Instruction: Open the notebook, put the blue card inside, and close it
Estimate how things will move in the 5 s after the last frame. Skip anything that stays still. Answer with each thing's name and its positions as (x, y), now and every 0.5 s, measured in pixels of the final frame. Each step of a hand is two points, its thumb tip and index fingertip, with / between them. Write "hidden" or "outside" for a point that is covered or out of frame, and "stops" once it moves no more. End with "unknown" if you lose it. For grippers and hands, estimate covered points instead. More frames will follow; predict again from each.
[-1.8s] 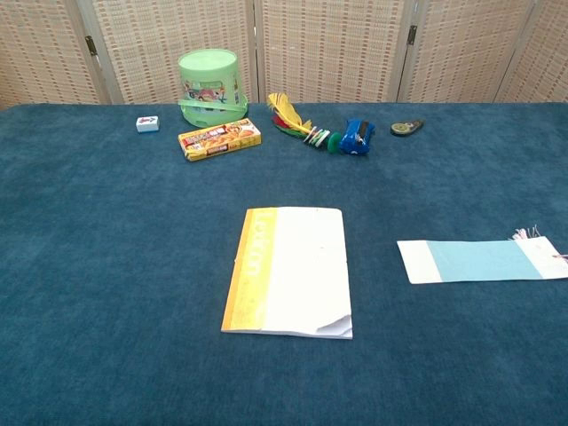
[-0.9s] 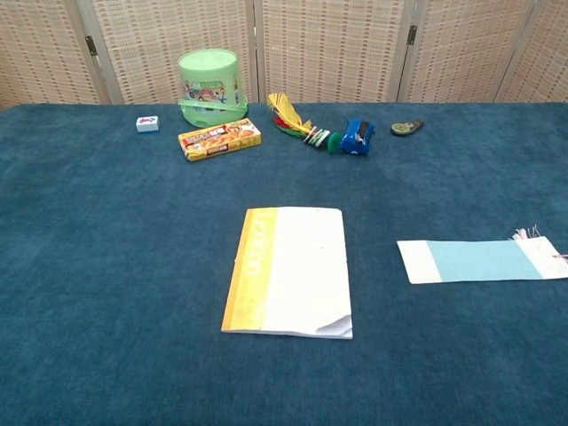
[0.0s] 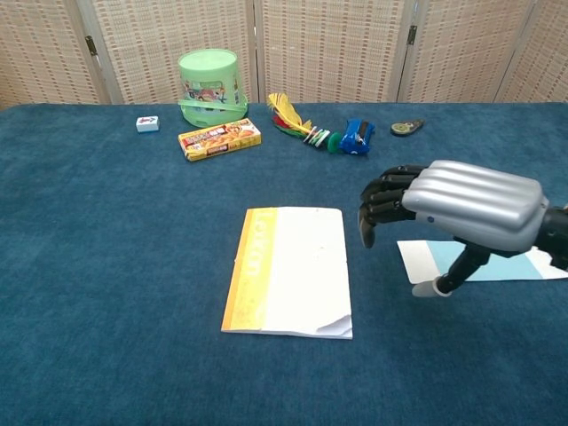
white and yellow notebook: (289, 272) (289, 272) (286, 272) (284, 272) (274, 268) (269, 266) (261, 261) (254, 256) (252, 255) (271, 254) (333, 257)
right robot hand: (415, 291)/(368, 245) (375, 297)/(331, 260) (352, 299)/(310, 268) (344, 296)/(303, 267) (332, 293)/(292, 267) (325, 291)/(291, 269) (314, 278)/(292, 267) (303, 264)/(292, 264) (297, 260)/(294, 260) (315, 247)/(311, 245) (372, 228)/(367, 228)

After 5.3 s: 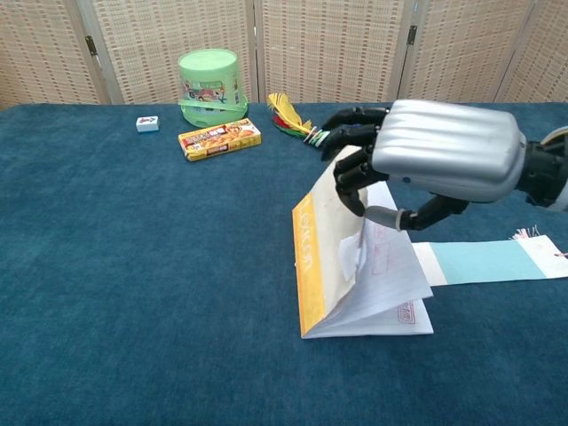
white and yellow notebook: (356, 256) (336, 260) (299, 275) (296, 279) stops
right robot hand: (367, 212)/(361, 214) (254, 229)/(249, 230) (181, 275)/(170, 273) (207, 287)/(98, 230) (293, 210)/(209, 138) (475, 214)/(408, 146) (520, 269)/(458, 204) (506, 285)/(453, 230) (504, 288)/(456, 241) stops

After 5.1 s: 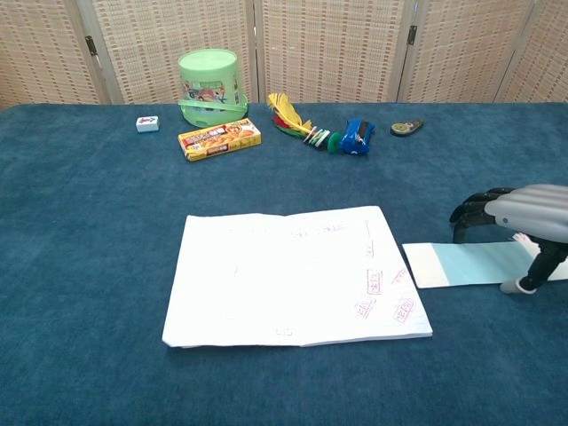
blue card with pink tassel: (490, 263) (472, 216) (399, 201) (353, 223) (344, 263) (333, 269) (321, 266) (318, 272) stops
right robot hand: (502, 288)/(458, 242) (487, 241)/(441, 199) (425, 219)/(367, 187) (385, 230)/(318, 215) (376, 257)/(310, 261) (363, 260)/(300, 271) (354, 255)/(287, 266) (349, 246)/(272, 250) (352, 213)/(290, 215) (380, 200)/(342, 207) (390, 209)/(355, 214)

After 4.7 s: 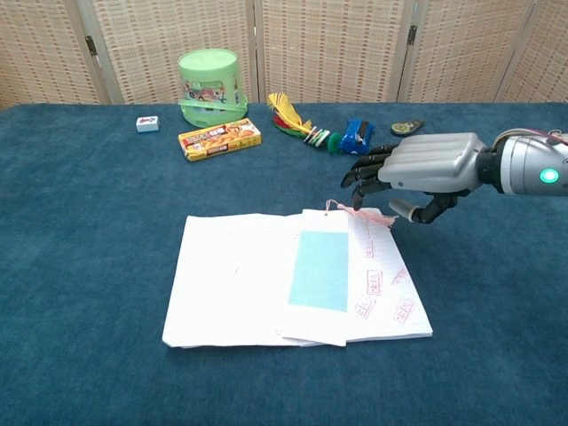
right robot hand: (391, 203)/(357, 209) (388, 212)/(355, 217) (374, 212)/(341, 219) (359, 211)/(327, 217) (354, 207)/(316, 212) (353, 262)/(309, 274) (357, 323)/(313, 341) (359, 339)/(318, 356) (358, 332)/(320, 347) (354, 317)/(314, 334) (319, 306)/(284, 321)

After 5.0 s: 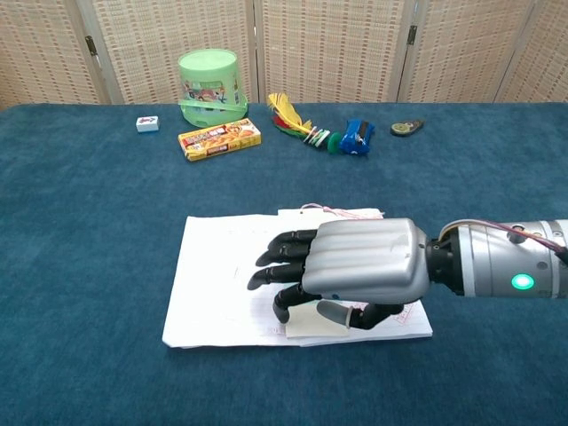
right robot hand: (319, 306)/(284, 321) (327, 311)/(292, 325) (340, 315)/(304, 329) (328, 313)/(293, 328) (328, 314)/(295, 328) (323, 291)/(288, 304) (335, 233)/(297, 228) (309, 203)/(280, 203) (303, 202)/(279, 205) (309, 206)/(285, 208) (313, 208)/(288, 211)

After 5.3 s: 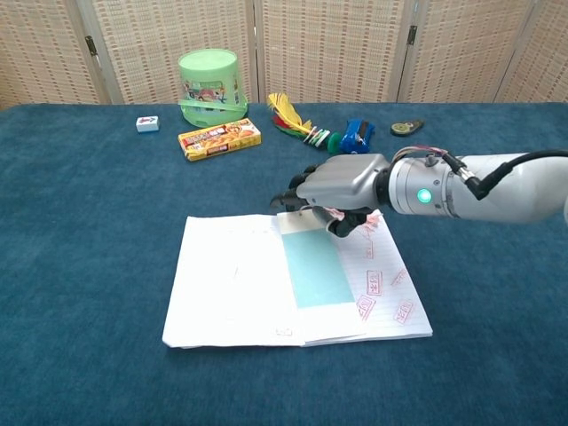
right robot hand: (315, 209)/(290, 212) (352, 188)/(317, 159) (466, 171)/(409, 106) (541, 169)/(496, 91) (566, 178)/(560, 98) (566, 186)/(561, 106) outside outside outside outside outside
left robot hand: outside outside (0, 209)/(24, 130) (32, 239)/(74, 160) (86, 288)/(158, 209) (116, 319)/(190, 247) (140, 327)/(211, 256) (163, 327)/(229, 255) (180, 324)/(241, 252) (186, 312)/(236, 259) (189, 300)/(225, 265)

